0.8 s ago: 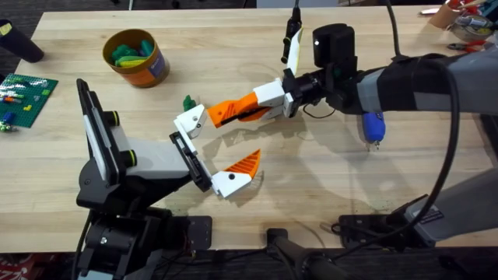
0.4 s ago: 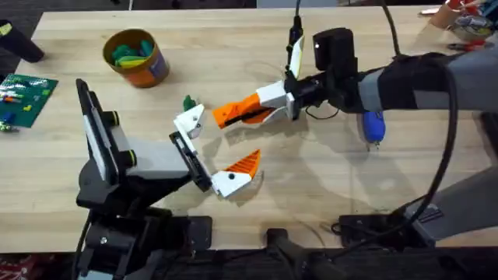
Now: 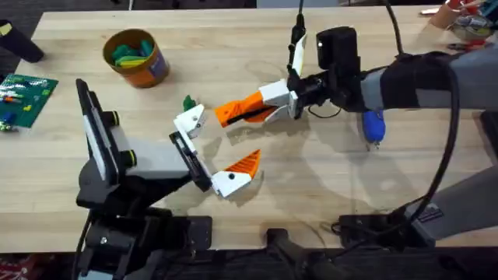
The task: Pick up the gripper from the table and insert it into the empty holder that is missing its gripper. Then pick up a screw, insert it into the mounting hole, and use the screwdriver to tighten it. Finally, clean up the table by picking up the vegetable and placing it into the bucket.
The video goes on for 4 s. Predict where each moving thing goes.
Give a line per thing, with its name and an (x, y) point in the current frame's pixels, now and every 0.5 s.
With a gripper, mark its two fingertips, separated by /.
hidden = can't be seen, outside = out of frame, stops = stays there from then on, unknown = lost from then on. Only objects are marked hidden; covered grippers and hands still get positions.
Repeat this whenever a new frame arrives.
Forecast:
orange gripper finger: (229, 113) (227, 115) (219, 123) (213, 121) (213, 117) (212, 115) (206, 114) (203, 115) (204, 117)
left gripper: (203, 107)/(260, 149) (203, 107)/(260, 149) (203, 107)/(260, 149) (202, 105)/(259, 147) (202, 105)/(259, 146) (201, 105)/(258, 145) (196, 103)/(255, 140) (198, 105)/(256, 144) (202, 107)/(258, 149)
right gripper: (226, 121)/(232, 122) (228, 124)/(233, 125) (219, 133)/(225, 133) (216, 131)/(221, 131) (214, 127)/(219, 127) (210, 125)/(216, 125) (203, 124)/(209, 124) (196, 127)/(201, 128) (195, 130)/(200, 131)

